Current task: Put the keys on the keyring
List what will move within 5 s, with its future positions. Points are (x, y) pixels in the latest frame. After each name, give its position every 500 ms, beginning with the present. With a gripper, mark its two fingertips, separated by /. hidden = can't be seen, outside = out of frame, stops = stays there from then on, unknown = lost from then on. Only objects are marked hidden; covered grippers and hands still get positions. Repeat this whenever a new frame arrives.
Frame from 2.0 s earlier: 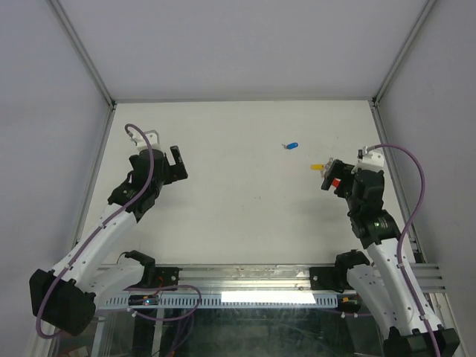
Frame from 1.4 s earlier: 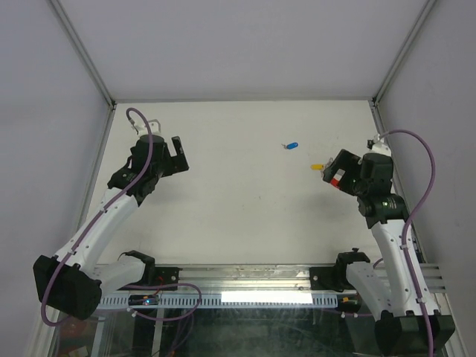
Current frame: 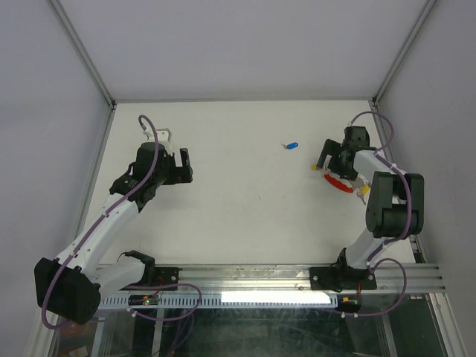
metal keyring holder with red handle and tagged keys: (342, 179) (342, 179) (325, 187) (299, 199) (268, 219) (258, 228) (260, 210) (274, 209) stops
robot's right gripper: (318, 167)/(340, 176) (316, 166)/(337, 175) (296, 176)/(318, 181) (264, 198)/(287, 197) (232, 234)/(254, 226) (229, 239)/(252, 231) (245, 209)/(269, 208) (261, 203)/(285, 203) (247, 186)/(267, 177) (247, 201)/(256, 193) (249, 202)/(253, 198)

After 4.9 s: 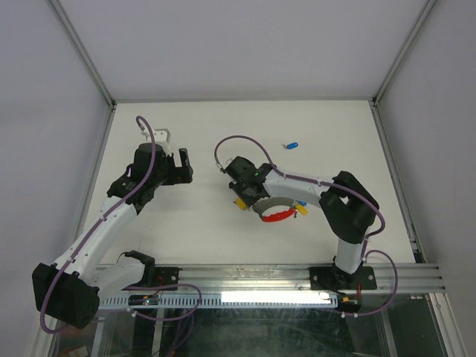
metal keyring holder with red handle and tagged keys: (274, 209) (276, 208) (279, 206) (283, 205) (283, 205) (283, 205) (283, 205) (283, 205) stops
robot's right gripper: (248, 202)/(253, 198) (254, 201)/(255, 199) (260, 194)/(260, 194) (260, 190)/(264, 187) (250, 196)/(256, 192) (254, 197)/(259, 192) (255, 197)/(261, 192) (258, 195)/(263, 191) (262, 190)/(266, 187) (265, 186)/(271, 183) (261, 185)/(268, 180)

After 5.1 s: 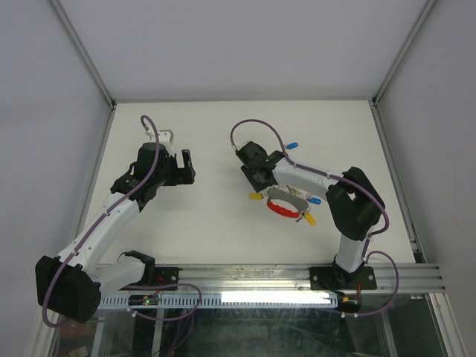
metal keyring holder with red handle and tagged keys: (286, 203) (286, 203) (286, 203) (286, 203) (286, 203) (286, 203) (285, 202) (279, 198) (271, 196) (261, 194) (252, 189)
robot's left gripper: (168, 174)/(194, 172) (168, 174)/(194, 172) (168, 174)/(194, 172) (168, 174)/(194, 173) (168, 174)/(194, 173) (168, 174)/(194, 173) (169, 174)/(194, 173) (183, 168)/(206, 170) (196, 153)/(216, 162) (221, 149)/(229, 166) (234, 146)/(239, 165)
robot's right gripper: (260, 186)/(267, 181) (263, 190)/(269, 185) (266, 187)/(271, 184) (264, 188)/(269, 184) (264, 189)/(269, 185) (268, 188)/(270, 186) (269, 185)/(269, 185) (261, 180)/(261, 180) (260, 180)/(260, 180) (261, 175)/(261, 175) (258, 173)/(258, 173)

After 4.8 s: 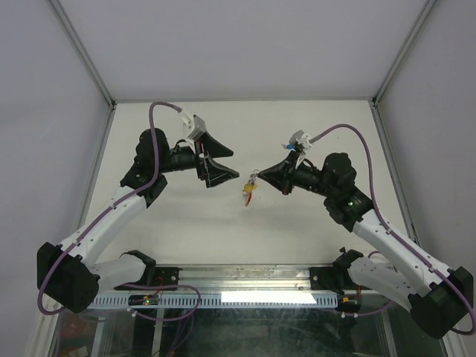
metal keyring holder with red handle and tagged keys: (250, 189) (257, 189) (257, 193) (252, 185) (256, 188) (257, 185) (252, 190) (246, 193) (257, 205) (249, 206) (245, 207)
robot's left gripper: (233, 153)/(239, 172) (238, 142)/(239, 158) (251, 151)/(249, 165) (257, 160)/(256, 169) (261, 166)/(260, 167) (258, 158)/(258, 159) (254, 169)/(254, 170) (244, 170)/(244, 171) (257, 186)/(257, 187) (253, 191)/(253, 192) (255, 194)/(255, 195)
robot's right gripper: (258, 174)/(258, 174) (260, 167)/(260, 167) (261, 165)/(261, 165) (262, 165)/(262, 165) (261, 166)/(261, 166) (268, 172)/(269, 165) (277, 171)/(283, 161) (275, 178)/(282, 170) (270, 191)/(274, 182) (264, 190)/(268, 181) (254, 197)/(257, 187)

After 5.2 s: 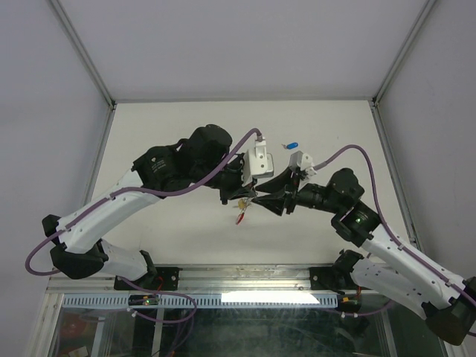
metal keyring holder with red handle and tagged keys: (243, 208) (249, 216) (252, 224) (249, 224) (252, 219) (253, 219) (252, 223) (253, 214) (254, 221) stops
robot's left gripper: (256, 195)/(256, 196) (256, 203)/(256, 204) (255, 205)/(255, 206) (256, 204)/(256, 206) (257, 200)/(257, 201) (258, 194)/(259, 201) (257, 190)/(256, 207) (257, 190)/(257, 208) (260, 190)/(260, 202) (261, 195)/(261, 201) (263, 198)/(263, 199)
robot's right gripper: (252, 199)/(255, 188) (253, 210)/(253, 208) (252, 211)/(252, 209) (252, 210)/(252, 209) (252, 203)/(252, 203) (254, 202)/(254, 202) (255, 199)/(255, 199) (259, 197)/(259, 197) stops

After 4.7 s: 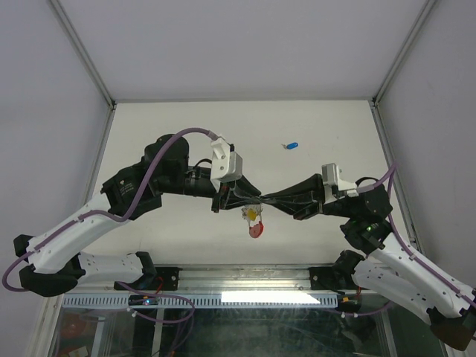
metal keyring holder with red handle and tagged keys: (254, 219) (253, 220) (257, 243) (259, 258) (260, 259) (260, 259) (260, 259) (259, 260) (258, 261) (264, 252) (250, 210)
robot's left gripper: (262, 196)/(262, 201) (264, 199)/(264, 200) (266, 202)/(266, 203) (264, 196)/(265, 197) (235, 166)/(239, 171) (206, 148)/(213, 151) (206, 148)/(213, 151) (206, 148)/(213, 151) (206, 148)/(213, 151) (206, 148)/(212, 151) (208, 151)/(214, 154)
robot's right gripper: (260, 197)/(260, 197) (260, 200)/(260, 200) (264, 204)/(264, 196) (268, 195)/(270, 188) (267, 200)/(272, 192) (232, 253)/(236, 245) (230, 255)/(234, 250) (235, 255)/(237, 252) (232, 255)/(232, 254) (245, 231)/(245, 231) (260, 192)/(260, 192)

